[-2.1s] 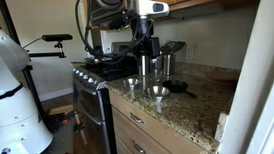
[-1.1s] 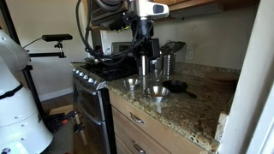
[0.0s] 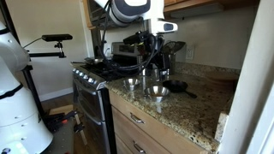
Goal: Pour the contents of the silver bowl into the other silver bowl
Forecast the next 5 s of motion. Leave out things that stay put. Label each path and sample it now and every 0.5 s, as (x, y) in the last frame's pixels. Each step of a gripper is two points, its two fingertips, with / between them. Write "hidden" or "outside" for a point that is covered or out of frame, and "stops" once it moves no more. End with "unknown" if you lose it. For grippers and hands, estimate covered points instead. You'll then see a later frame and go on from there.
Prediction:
gripper: (163, 80)/(150, 76) (168, 85)/(156, 81) (171, 91)/(159, 86) (170, 95)/(159, 89) (171, 99)/(159, 93) (171, 100)/(160, 94) (171, 101)/(159, 95) (170, 104)/(159, 97) (168, 104)/(162, 100) (169, 99)/(168, 98) (171, 98)/(170, 98)

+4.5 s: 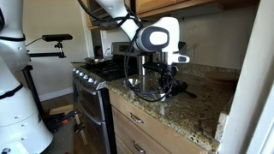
large silver bowl: (159, 93) (160, 92) (161, 91) (159, 88) (157, 87) (157, 87) (157, 86) (156, 83) (153, 79) (150, 77) (147, 71)
gripper: (169, 100)/(167, 99) (171, 98)/(170, 98) (172, 96)/(170, 96) (169, 93)/(168, 93) (166, 91)/(165, 90) (166, 90)/(164, 90) (166, 89)/(165, 89) (166, 85)/(165, 85) (163, 80)/(162, 80) (160, 78)/(159, 78) (159, 70)/(158, 70)

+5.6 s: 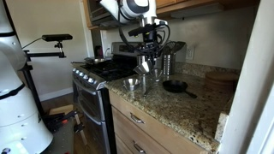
large silver bowl: (143, 68) (135, 68) (128, 69) (129, 71) (131, 71) (133, 71) (134, 71) (135, 70) (135, 70) (135, 70) (132, 70)
gripper: (154, 65)/(153, 65) (147, 65)/(145, 65) (139, 66)/(138, 66) (140, 69)/(139, 69) (142, 67)/(141, 68) (142, 66)/(141, 67) (142, 66)/(141, 67) (143, 65)/(142, 65) (143, 64)/(142, 65) (141, 63)/(140, 64) (139, 64)/(138, 65)

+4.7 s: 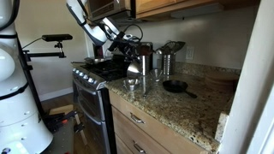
large silver bowl: (134, 69) (132, 70) (130, 70) (129, 69) (131, 68) (135, 67) (137, 68) (139, 70) (140, 71) (143, 78) (145, 82)
gripper: (141, 63)/(140, 64) (138, 64)/(137, 65) (136, 62)/(135, 63) (133, 61)/(133, 62) (133, 60)/(133, 62) (139, 60)/(139, 61) (145, 57)/(144, 58) (145, 59)/(145, 61) (145, 63)/(145, 64) (145, 73)/(145, 74) (147, 80)/(147, 80)

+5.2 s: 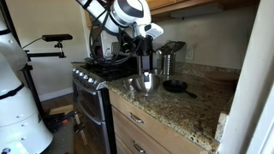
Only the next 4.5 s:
large silver bowl: (146, 84) (149, 86) (153, 87) (157, 90) (157, 94) (156, 94) (157, 95) stops
gripper: (148, 82)/(148, 82) (150, 85)/(150, 85) (155, 87)/(155, 87) (158, 92)/(158, 92) (158, 97)/(158, 97) (159, 100)/(159, 100) (160, 102)/(160, 101) (158, 107)/(158, 102) (160, 105)/(160, 98) (161, 97)/(159, 92)

